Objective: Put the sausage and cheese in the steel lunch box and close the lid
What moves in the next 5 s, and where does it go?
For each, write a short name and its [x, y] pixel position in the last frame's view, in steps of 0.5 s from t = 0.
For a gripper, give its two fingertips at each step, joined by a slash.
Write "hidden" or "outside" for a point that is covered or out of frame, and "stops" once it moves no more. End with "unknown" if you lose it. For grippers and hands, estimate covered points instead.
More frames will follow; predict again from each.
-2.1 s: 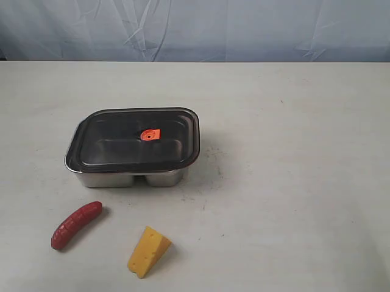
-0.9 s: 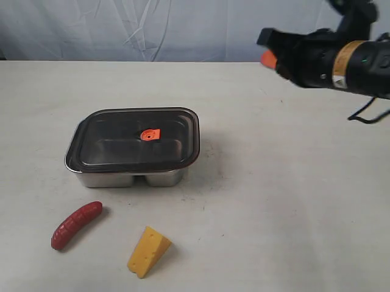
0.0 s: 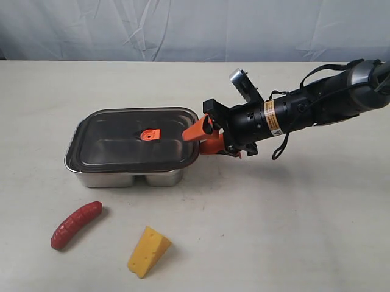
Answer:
dark translucent lid with orange valve: [134, 139] [134, 139] [133, 137] [149, 119] [178, 93] [239, 20] [271, 29] [255, 139] [242, 167] stops
robot's right gripper: [183, 135]/[198, 148] [182, 137]/[197, 150] [179, 147]/[188, 153] [179, 143]/[185, 149] [209, 99]/[214, 104] outside [294, 15]/[302, 4] [279, 164]/[282, 153] [262, 196]/[275, 162] [119, 194]/[141, 152] [103, 221]/[99, 181]

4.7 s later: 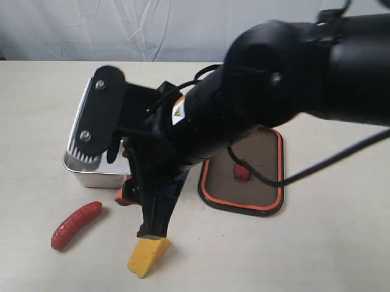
red sausage: [76, 224] [76, 224] [76, 224] [75, 227] [67, 203] [72, 150] [96, 145] [102, 160] hidden [93, 151] [93, 151]
robot's right gripper: [121, 200]/[128, 155] [92, 226]/[86, 189] [78, 232]/[72, 198] [76, 242]/[70, 209] [68, 236]/[67, 215] [80, 134]/[86, 115] [93, 149]/[105, 122] [113, 147]/[140, 126] [71, 200]/[116, 176] [124, 244]/[165, 249] [129, 229]/[168, 236]

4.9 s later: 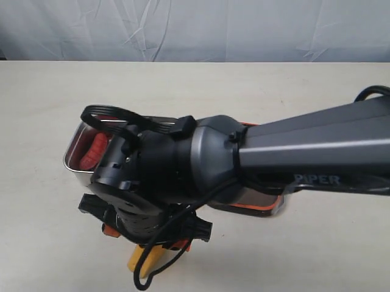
yellow cheese wedge: [149, 251] [151, 253] [153, 254] [152, 242] [157, 156] [160, 145] [163, 147] stops
robot's right gripper: [129, 229]/[167, 236] [135, 237]/[172, 245] [142, 241]/[172, 247] [142, 233]/[169, 237] [148, 132]/[174, 136] [150, 124]/[173, 126] [158, 127]/[188, 128] [214, 110]/[248, 106] [272, 163]/[309, 162] [288, 173]/[318, 176] [272, 181]/[296, 183]

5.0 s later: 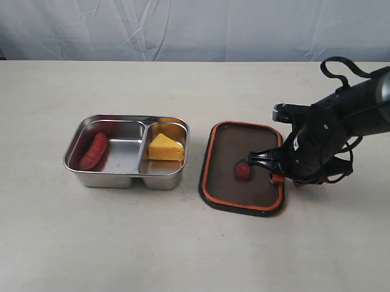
dark translucent lid with orange valve: [243, 168] [248, 137] [254, 107] [227, 105] [194, 109] [173, 116] [150, 125] [137, 116] [127, 102] [105, 76] [87, 60]
robot's left gripper: outside outside outside [64, 120]/[67, 104] [95, 113]/[96, 97] [93, 110]/[96, 96] [90, 101]/[95, 88] [89, 97]/[92, 89] [78, 84]/[82, 79] [63, 46]/[68, 43] [55, 29]/[64, 38]
robot's right gripper: [272, 181]/[296, 183] [285, 179]/[292, 179] [294, 123]/[302, 123] [283, 108]/[290, 107] [245, 114]/[252, 112] [231, 119]/[238, 117] [209, 126]/[217, 124] [202, 130]/[209, 127] [190, 116]/[198, 114] [177, 111]/[203, 102] [189, 114]/[214, 101]

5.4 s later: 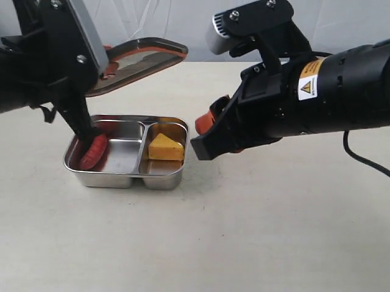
dark translucent lid with orange valve: [127, 69] [116, 108] [112, 130] [119, 140] [127, 148] [125, 145] [124, 143] [124, 144] stops
robot's left gripper: [110, 50]/[116, 63] [120, 101]/[124, 112] [136, 126]/[138, 136] [147, 148]/[148, 159] [151, 157]/[155, 183] [140, 146]/[146, 176] [133, 143]/[140, 172] [122, 149]/[135, 176] [119, 150]/[134, 177] [119, 145]/[135, 173] [46, 100]/[46, 100]
robot's right gripper: [198, 128]/[222, 113] [334, 83]/[369, 71] outside outside outside outside outside stops

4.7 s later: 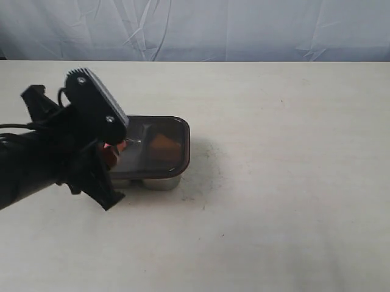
robot's left gripper: [101, 118]/[121, 143] outside outside [13, 54]/[13, 54] [155, 15]/[155, 15] [93, 183]/[93, 183] [82, 214]/[82, 214] [82, 190]/[82, 190] [78, 180]/[78, 180] [69, 131]/[69, 131] [45, 159]/[46, 160]
robot's right gripper: outside outside outside outside outside outside outside outside outside [267, 110]/[267, 110] [216, 115]/[216, 115]

